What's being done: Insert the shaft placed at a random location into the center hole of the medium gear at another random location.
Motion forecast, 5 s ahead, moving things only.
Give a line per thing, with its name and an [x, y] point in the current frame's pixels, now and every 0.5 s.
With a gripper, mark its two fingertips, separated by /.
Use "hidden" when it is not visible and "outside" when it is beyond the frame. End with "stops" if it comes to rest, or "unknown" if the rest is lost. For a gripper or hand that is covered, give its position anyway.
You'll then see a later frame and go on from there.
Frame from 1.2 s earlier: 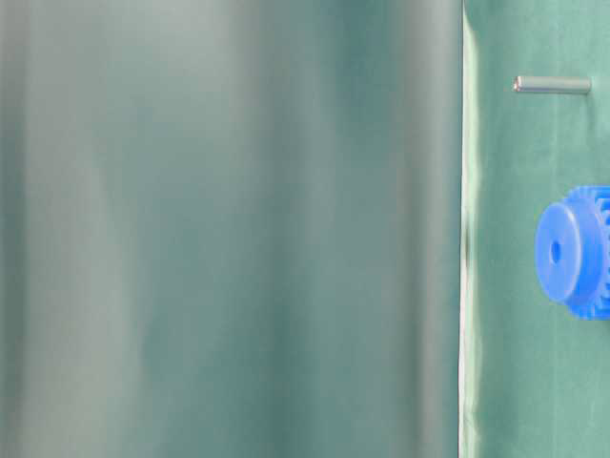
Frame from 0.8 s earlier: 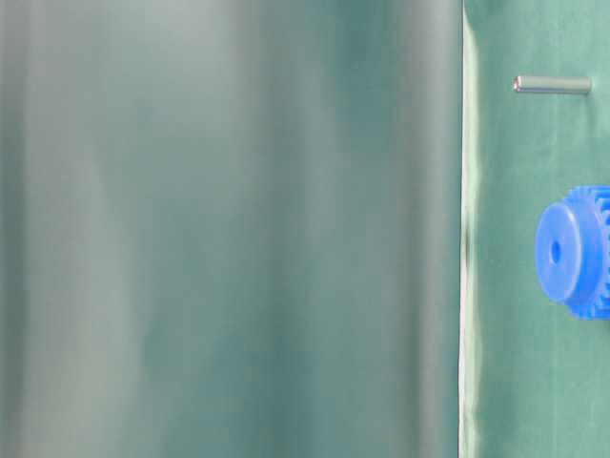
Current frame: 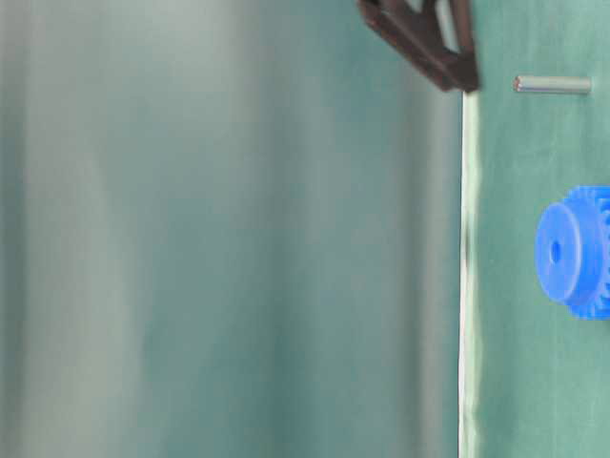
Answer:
metal shaft: [553, 85] [553, 85] [518, 87] [484, 90] [450, 93] [461, 160] [468, 201] [474, 241] [500, 255] [513, 254] [493, 254]
black robot gripper: [473, 89]/[449, 87] [534, 102]/[503, 95] [496, 104]/[473, 98] [457, 105]/[443, 101] [418, 107]/[412, 104] [427, 175]/[421, 172] [432, 216]/[426, 213] [437, 257]/[431, 254] [463, 273]/[457, 269] [476, 272]/[470, 268] [454, 271]/[449, 267]

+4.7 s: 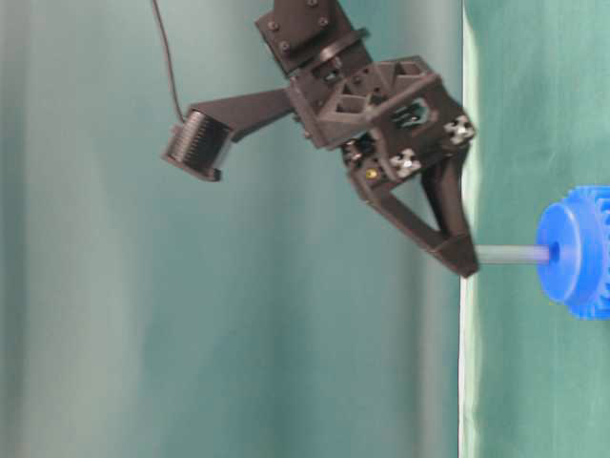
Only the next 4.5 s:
metal shaft: [510, 255] [480, 254] [523, 253] [566, 252] [579, 252] stops
black robot gripper: [473, 272]/[467, 268] [441, 270]/[436, 266] [489, 270]/[484, 266] [537, 270]/[532, 266] [553, 272]/[547, 268] [562, 277]/[535, 266] [519, 277]/[487, 262] [475, 234]/[448, 225] [462, 162]/[436, 161] [453, 114]/[428, 119]

